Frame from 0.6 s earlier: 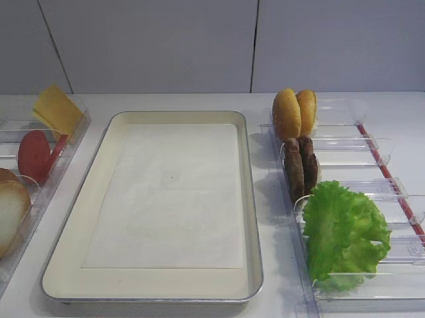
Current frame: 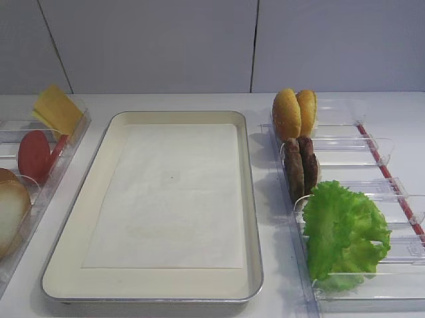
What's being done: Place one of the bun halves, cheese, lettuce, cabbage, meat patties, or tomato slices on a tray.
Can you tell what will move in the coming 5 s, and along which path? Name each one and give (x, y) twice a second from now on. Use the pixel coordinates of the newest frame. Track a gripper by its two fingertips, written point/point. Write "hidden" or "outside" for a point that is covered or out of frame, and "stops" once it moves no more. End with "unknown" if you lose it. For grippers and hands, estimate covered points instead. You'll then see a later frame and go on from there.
bun half with pale cut face: (7, 219) (7, 219) (7, 219) (7, 219) (7, 219) (7, 219) (7, 218) (28, 211) (64, 202) (100, 192) (133, 195)
robot's left gripper: outside outside outside outside outside outside outside/(7, 217) outside outside (49, 172)/(58, 168) (141, 203)/(149, 200)

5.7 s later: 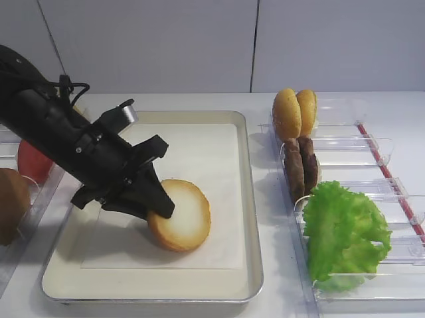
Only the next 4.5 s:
bun half with pale cut face: (179, 215) (174, 217) (168, 222) stops
robot's left gripper: (165, 218)/(172, 214) (155, 221)/(162, 217) (140, 226)/(158, 219) (124, 225)/(149, 217) (98, 189)/(125, 184) (15, 183)/(48, 186) outside outside stops

